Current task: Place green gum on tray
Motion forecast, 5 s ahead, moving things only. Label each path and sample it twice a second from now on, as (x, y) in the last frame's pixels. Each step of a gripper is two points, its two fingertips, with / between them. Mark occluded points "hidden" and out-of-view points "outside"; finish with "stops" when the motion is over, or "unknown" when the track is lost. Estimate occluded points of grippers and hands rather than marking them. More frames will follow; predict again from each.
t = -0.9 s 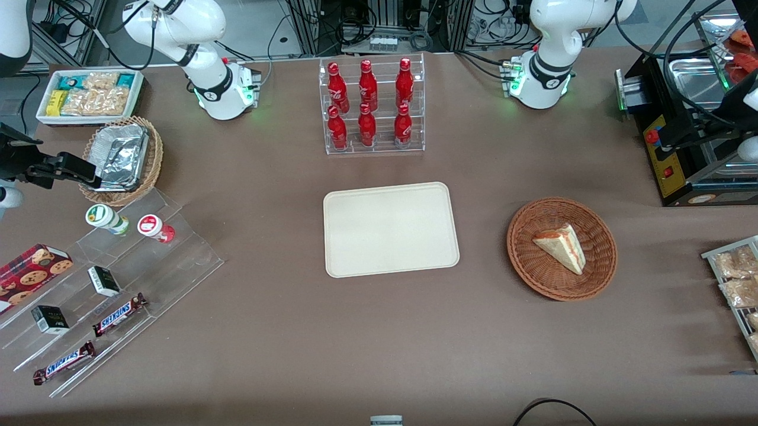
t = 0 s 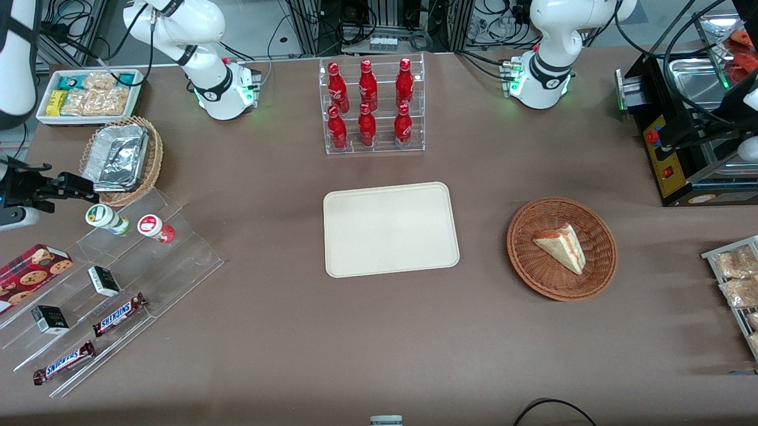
green and white gum bottle: (107, 219) (107, 219) (107, 219) (107, 219) (107, 219) (106, 219) (101, 217) (96, 215) (117, 210) (184, 198) (267, 196)
gripper: (55, 209)/(96, 200) (59, 226)/(96, 207) (69, 232)/(103, 211) (80, 232)/(113, 211) (84, 231)/(117, 211) (84, 228)/(116, 208) (93, 225)/(114, 212) (86, 227)/(107, 214) (87, 214)/(110, 200) (163, 201)/(187, 189) (249, 193)/(273, 186)

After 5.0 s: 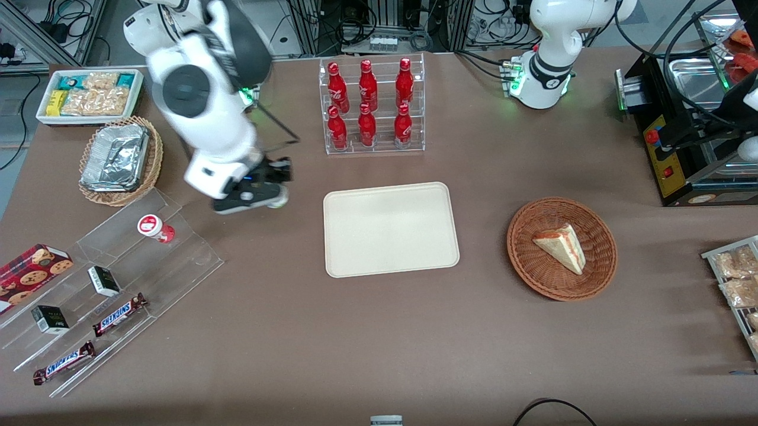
green and white gum bottle: (274, 196) hidden hidden hidden (388, 219) stops
gripper: (257, 193)/(281, 187) (318, 207)/(341, 204) (356, 212)/(377, 210) (376, 213)/(395, 212) (378, 218)/(398, 217) (377, 218)/(401, 217) (376, 218)/(407, 217) (341, 217)/(377, 215) (271, 197)/(311, 195) (167, 181)/(209, 181) (112, 168)/(154, 167)

